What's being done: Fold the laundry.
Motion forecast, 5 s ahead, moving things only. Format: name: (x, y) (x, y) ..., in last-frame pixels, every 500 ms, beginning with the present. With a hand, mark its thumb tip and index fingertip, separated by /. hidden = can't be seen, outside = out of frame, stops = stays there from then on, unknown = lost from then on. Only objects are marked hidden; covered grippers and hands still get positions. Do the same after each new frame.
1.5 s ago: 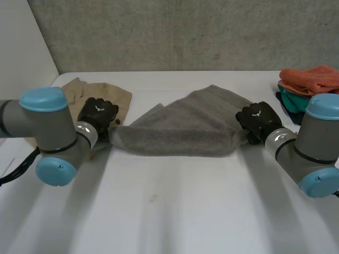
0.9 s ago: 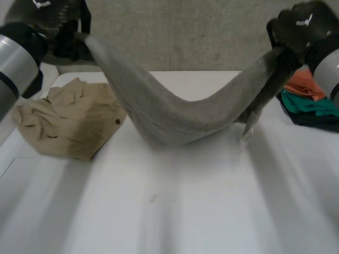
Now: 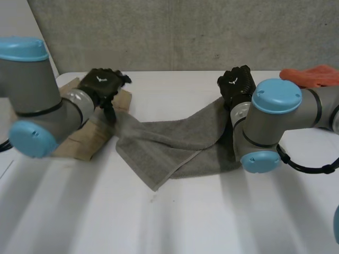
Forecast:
grey towel: (177, 144) (175, 144) (173, 144) (173, 144) (188, 142) (184, 121) (171, 113) (163, 119) (156, 126) (157, 121) (158, 127)
left robot hand: (112, 120)/(130, 81) (129, 145)/(145, 113) (146, 171)/(160, 145) (157, 181)/(169, 164) (127, 147)/(137, 135) (99, 82)/(107, 71) (96, 79)/(104, 64) (97, 122)/(109, 99) (99, 165)/(113, 134) (88, 128)/(94, 116) (72, 113)/(76, 102)
right robot hand: (227, 107)/(222, 96) (231, 117)/(226, 106) (236, 127)/(230, 115) (240, 130)/(233, 117) (247, 118)/(238, 106) (239, 78)/(230, 65) (228, 78)/(218, 64) (222, 113)/(211, 99) (216, 149)/(203, 133) (224, 152)/(214, 137) (233, 161)/(226, 137)

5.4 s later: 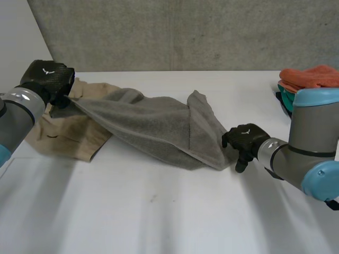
grey towel: (156, 127) (159, 122) (161, 116) (150, 106) (136, 95) (122, 84) (116, 86) (123, 74) (138, 52) (153, 30) (165, 85)
left robot hand: (66, 104)/(70, 93) (63, 104)/(67, 92) (60, 103)/(64, 91) (64, 86)/(69, 73) (70, 65)/(76, 52) (75, 43)/(83, 30) outside outside outside outside (61, 85)/(69, 75)
right robot hand: (239, 170)/(225, 146) (255, 143)/(243, 124) (271, 115)/(262, 103) (263, 105)/(252, 83) (249, 99)/(234, 63) (235, 93)/(216, 44) (190, 131)/(187, 107) outside outside outside (277, 84)/(268, 72)

